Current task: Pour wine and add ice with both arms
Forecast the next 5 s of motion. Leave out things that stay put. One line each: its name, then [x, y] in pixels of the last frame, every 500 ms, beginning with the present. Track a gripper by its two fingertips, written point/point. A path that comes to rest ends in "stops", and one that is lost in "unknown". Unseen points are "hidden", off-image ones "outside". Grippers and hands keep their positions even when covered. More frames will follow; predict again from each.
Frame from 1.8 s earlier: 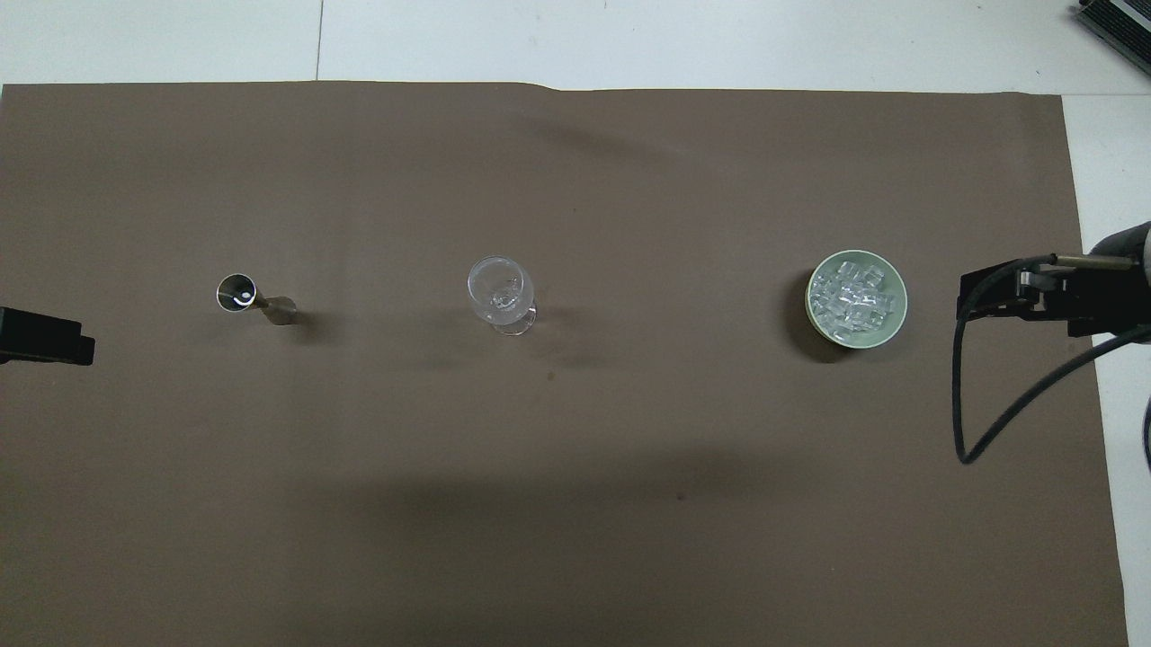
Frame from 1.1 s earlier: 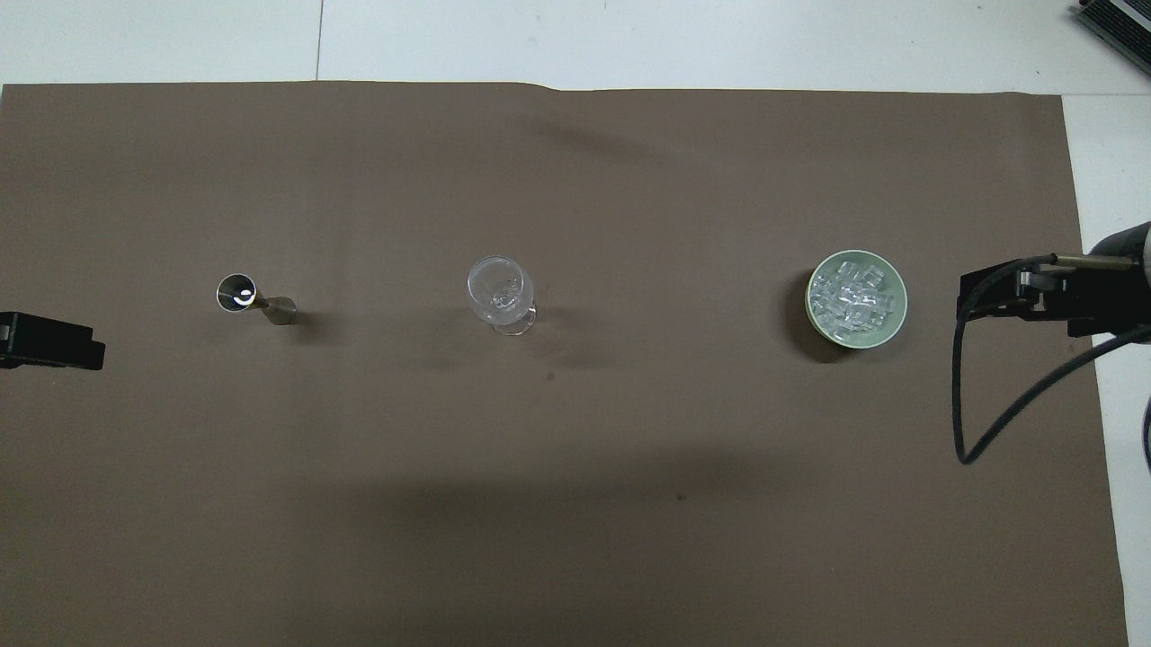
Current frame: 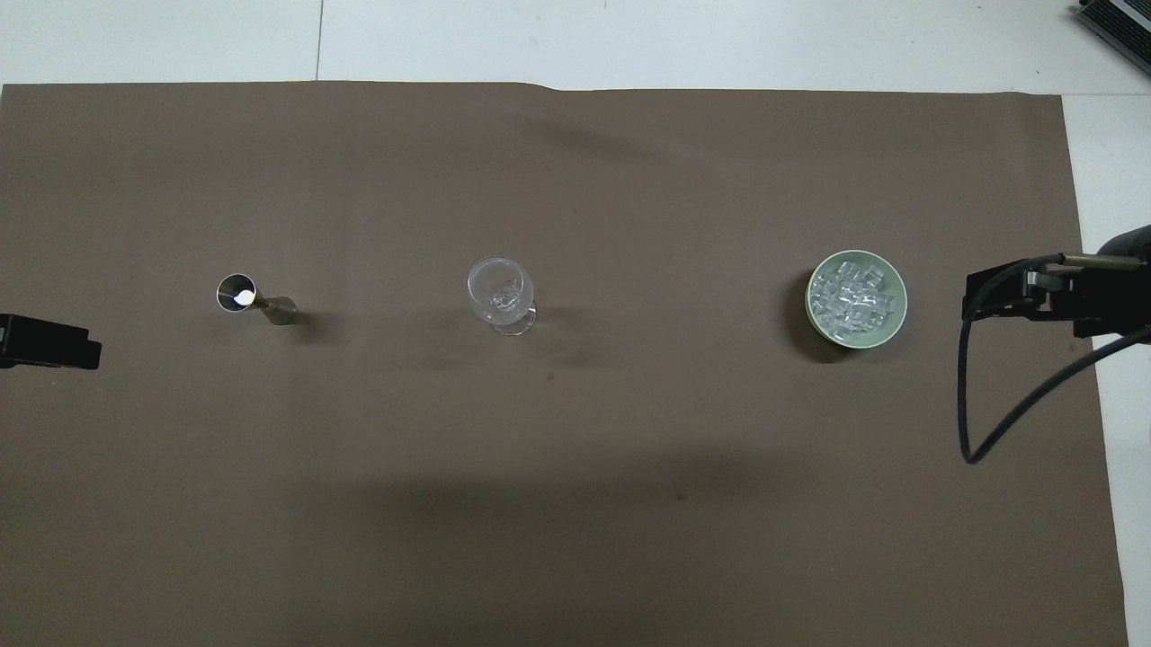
robot's left gripper: [88, 357]/outside [130, 351]/[28, 371] [143, 321]/[61, 370] [142, 297]/[81, 368] [118, 282]/[86, 366] [120, 264]/[109, 346] [153, 254]/[147, 329] [181, 248]/[179, 317] [206, 254]/[207, 319] [227, 266]/[228, 332] [241, 271]/[244, 336]

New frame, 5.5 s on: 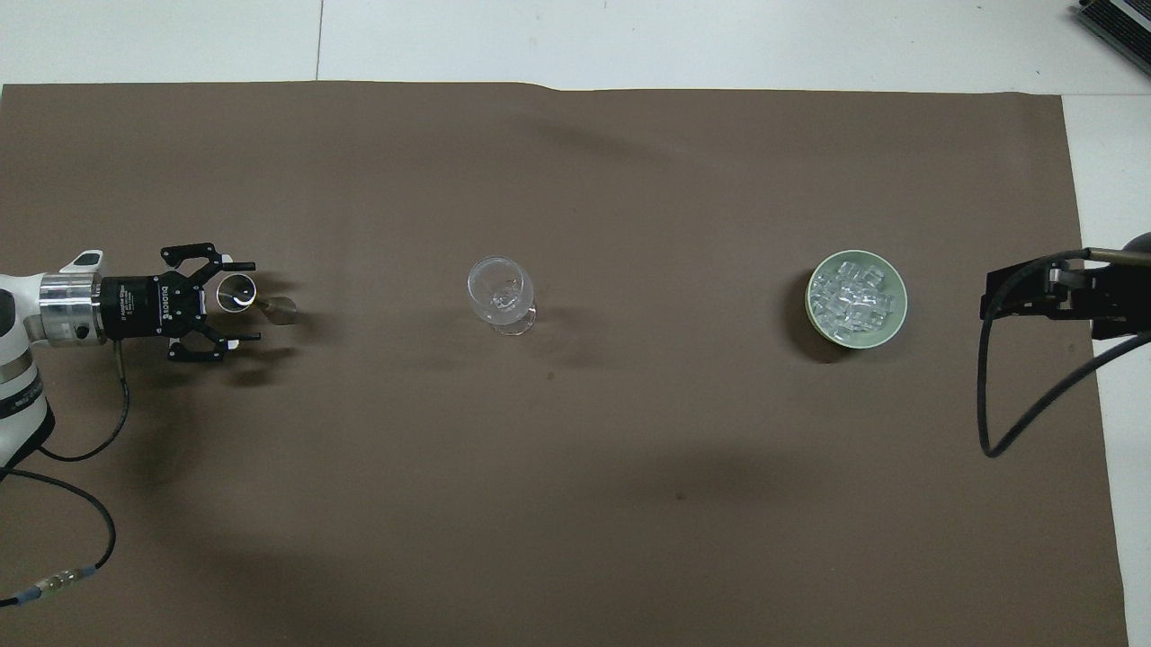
metal jigger: [255, 300] [255, 300] [255, 300] [255, 300] [255, 300] [257, 300] [252, 299] [227, 279] [223, 262] [237, 247] [280, 239]
robot's left gripper: [254, 269]/[259, 332] [257, 269]/[263, 332] [269, 278]/[273, 327] [268, 279]/[272, 324] [266, 285]/[269, 317] [268, 294]/[269, 308] [263, 294]/[264, 307] [238, 274]/[239, 288] [233, 258]/[235, 273] [245, 245]/[246, 262] [292, 235]/[294, 253]

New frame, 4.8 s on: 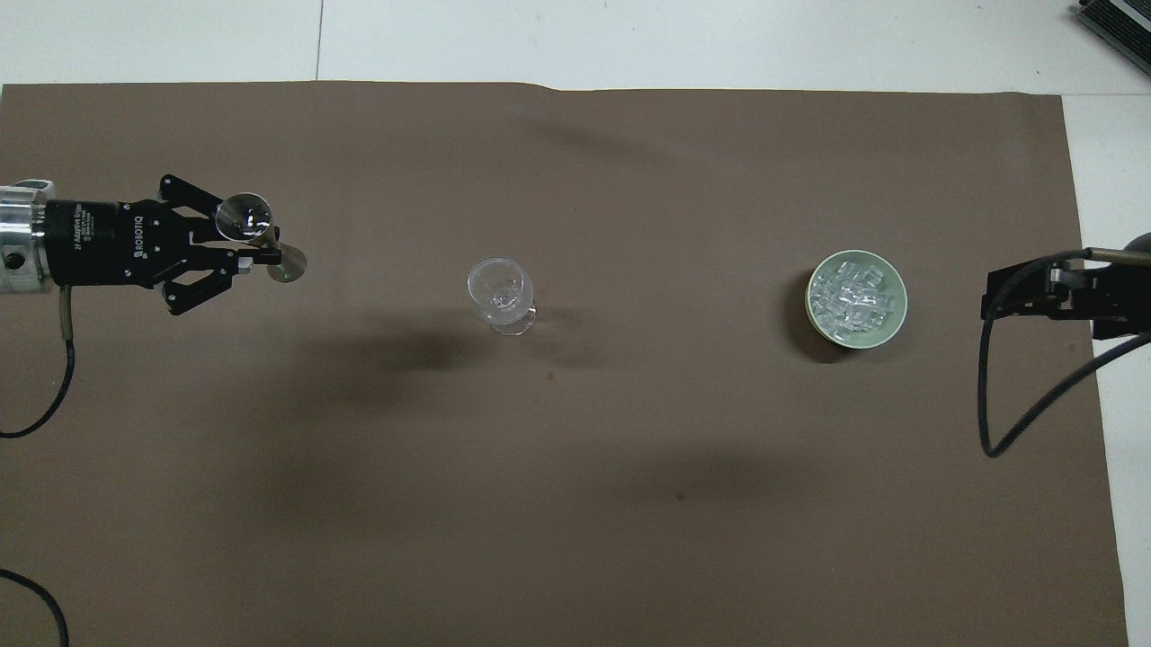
metal jigger: [261, 237] [310, 241] [390, 250] [423, 254] [438, 272] [451, 282] [446, 283] [439, 277] [451, 278] [448, 273] [446, 260]
robot's left gripper: [268, 237]/[270, 254] [339, 239]/[341, 257] [392, 249]/[395, 266] [423, 250]/[426, 267] [432, 266]/[435, 283] [447, 279]/[449, 296] [430, 276]/[432, 293] [431, 268]/[433, 286] [435, 272]/[436, 289] [429, 266]/[430, 284] [425, 249]/[427, 267]

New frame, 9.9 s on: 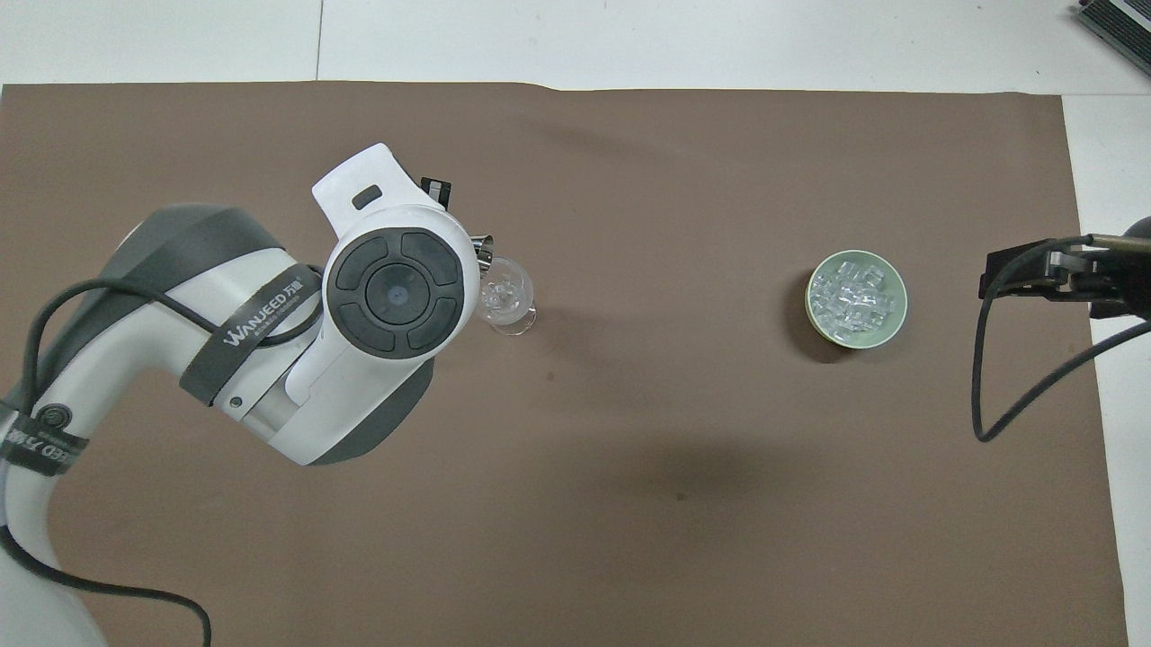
metal jigger: [457, 253] [459, 255] hidden hidden hidden hidden [454, 261] [383, 250] [331, 247] [216, 255] [209, 253]
robot's left gripper: [430, 234]/[427, 251] [427, 234]/[423, 252] [424, 238]/[420, 255] [429, 241]/[425, 258] [428, 242]/[424, 259] [445, 247]/[441, 264] [437, 249]/[434, 267] [369, 241]/[366, 259] [281, 234]/[281, 253] [228, 255]/[229, 272] [223, 254]/[225, 269]
robot's right gripper: [1092, 304]/[987, 287] [1093, 303]/[988, 286] [1105, 297]/[1001, 277] [1108, 298]/[1005, 278] [1095, 284]/[995, 264] [1038, 259]/[948, 241] [1022, 260]/[935, 243] [984, 264]/[904, 252] [955, 269]/[881, 261] [936, 270]/[866, 269] [921, 269]/[854, 273]

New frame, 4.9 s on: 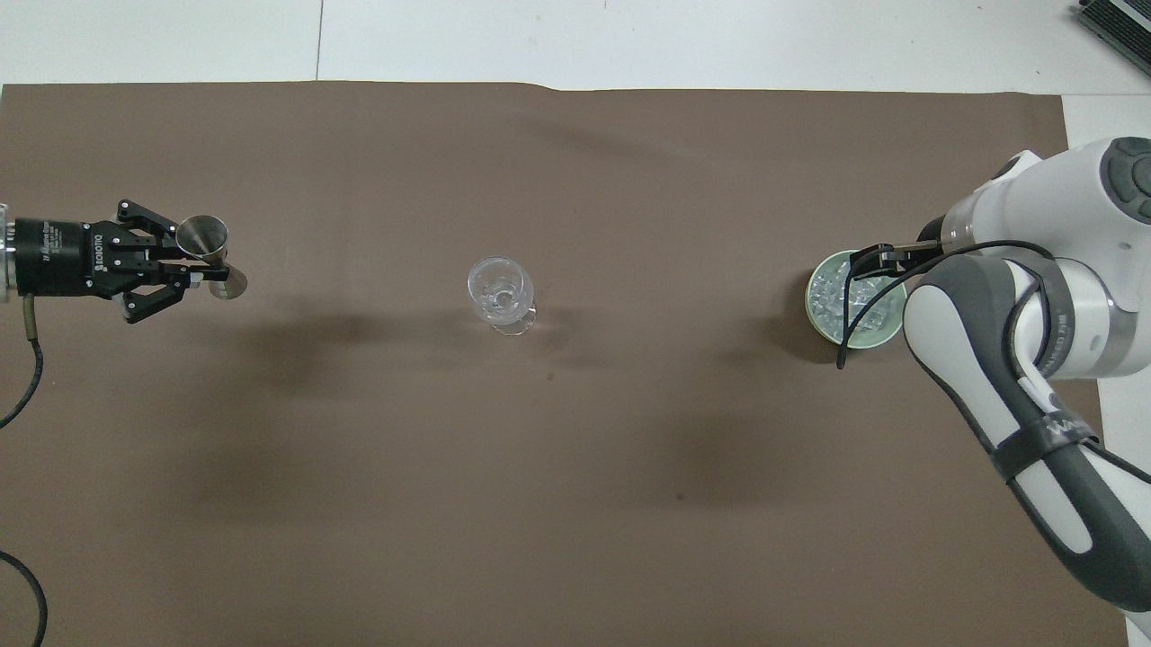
metal jigger: [210, 253] [204, 253] [232, 282] [239, 294] [236, 288] [239, 289] stops
robot's left gripper: [225, 255]/[226, 270] [217, 253]/[221, 267] [241, 276]/[244, 290] [252, 295]/[254, 309] [247, 282]/[251, 295] [250, 284]/[254, 297] [253, 287]/[257, 300] [251, 282]/[260, 308] [238, 270]/[256, 326] [212, 287]/[225, 348] [152, 277]/[151, 346]
robot's right gripper: [926, 268]/[858, 271] [906, 277]/[841, 281] [892, 287]/[832, 291] [883, 292]/[825, 297] [873, 292]/[816, 298] [873, 292]/[818, 298] [875, 292]/[820, 298] [865, 294]/[827, 298] [853, 296]/[837, 297] [853, 294]/[837, 296] [861, 278]/[844, 280]

